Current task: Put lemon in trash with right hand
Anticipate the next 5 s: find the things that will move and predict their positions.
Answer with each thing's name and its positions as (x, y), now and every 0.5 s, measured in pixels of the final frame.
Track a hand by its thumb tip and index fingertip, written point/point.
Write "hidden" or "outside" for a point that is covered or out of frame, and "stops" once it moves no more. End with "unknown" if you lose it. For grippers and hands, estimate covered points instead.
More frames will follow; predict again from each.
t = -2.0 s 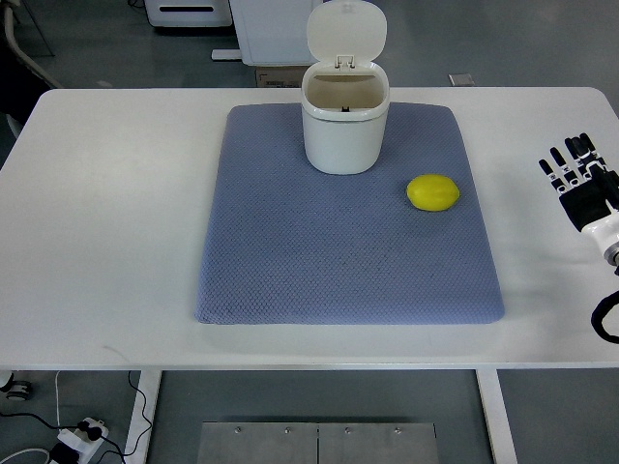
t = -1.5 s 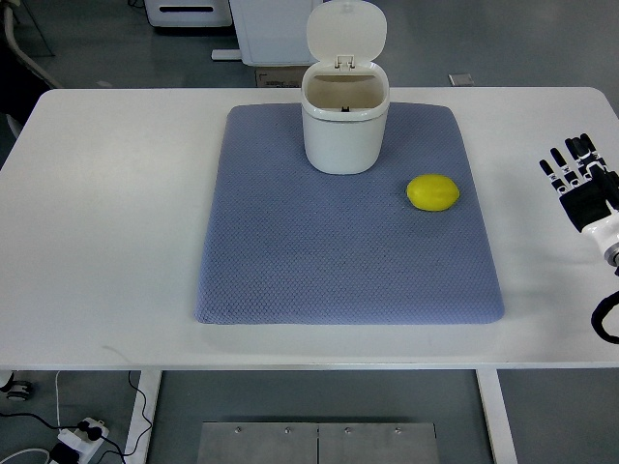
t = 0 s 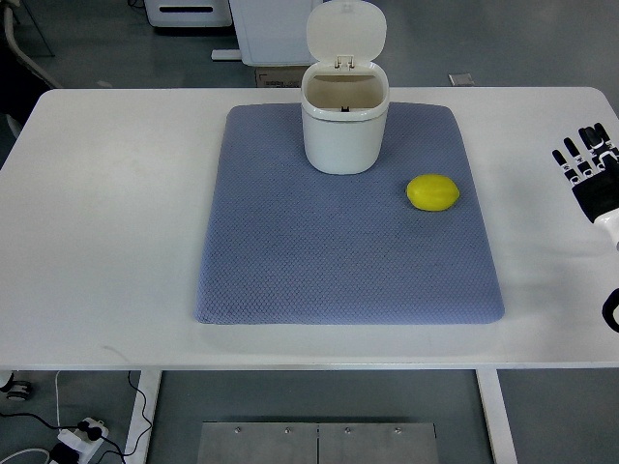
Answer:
black and white robot hand: (589, 130)/(598, 125) (595, 137)/(609, 129) (588, 137)/(605, 118) (555, 136)/(574, 96) (523, 147)/(531, 93) (491, 158)/(488, 90) (477, 146)/(472, 71) (483, 113)/(485, 37) (462, 134)/(456, 53) (440, 165)/(421, 85) (437, 195)/(409, 121)

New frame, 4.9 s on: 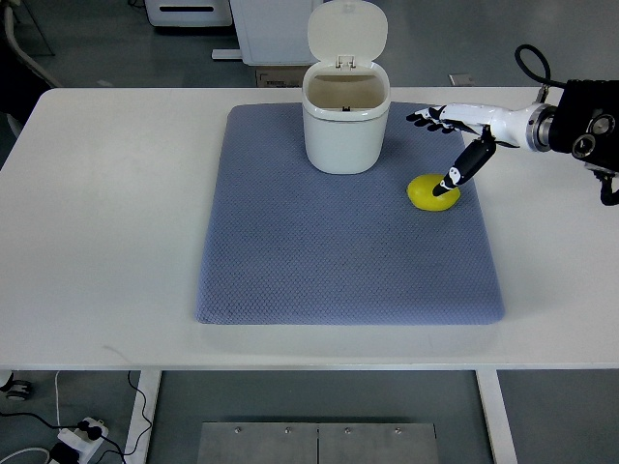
yellow lemon: (433, 192) (433, 192) (433, 192) (433, 192) (433, 192) (433, 192) (432, 193) (438, 176) (453, 124) (438, 85) (418, 53)
black and white robot hand: (434, 193)/(408, 118) (446, 203)/(413, 132) (446, 207)/(410, 138) (446, 210)/(407, 143) (438, 213)/(402, 157) (433, 215)/(403, 175) (427, 212)/(405, 184) (430, 194)/(411, 167) (445, 141)/(426, 113) (428, 103)/(411, 72) (407, 70)/(392, 36)

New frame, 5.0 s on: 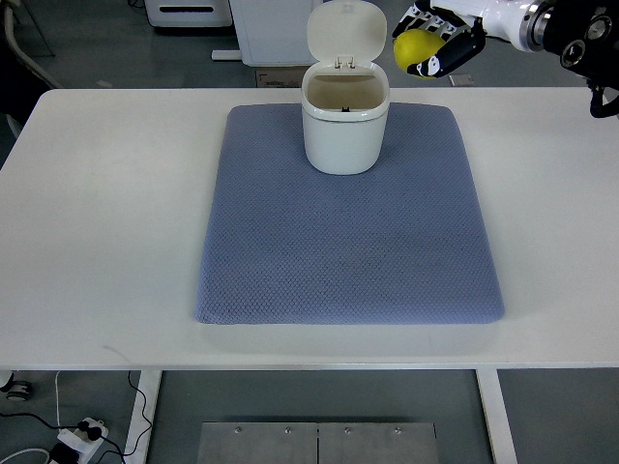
yellow lemon: (420, 53) (382, 57) (365, 56) (352, 61) (343, 62) (344, 64) (347, 74) (352, 75) hidden hidden hidden
black and white robot hand: (409, 70)/(394, 36) (370, 72)/(355, 38) (352, 69)/(342, 34) (337, 72)/(329, 38) (328, 72)/(321, 37) (330, 72)/(325, 38) (333, 81)/(329, 48) (338, 82)/(335, 50) (339, 88)/(337, 43) (346, 82)/(342, 38) (355, 71)/(349, 35)

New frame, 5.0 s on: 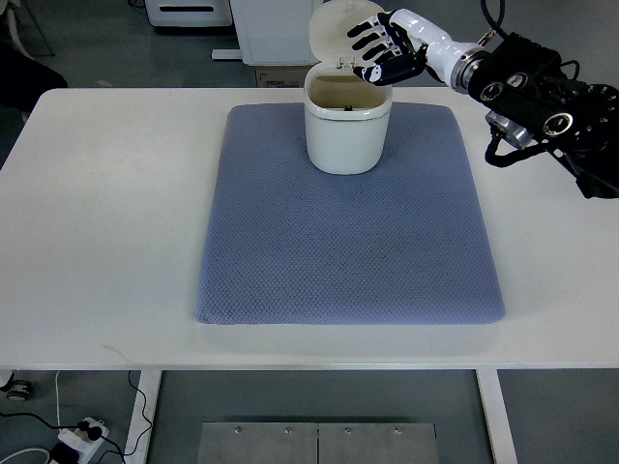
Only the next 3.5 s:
black and white robot hand: (355, 71)/(349, 35) (406, 59)/(407, 23) (450, 65)/(485, 2) (478, 68)/(522, 15) (495, 69)/(539, 39) (492, 71)/(530, 59) (495, 80)/(523, 83) (507, 89)/(528, 98)

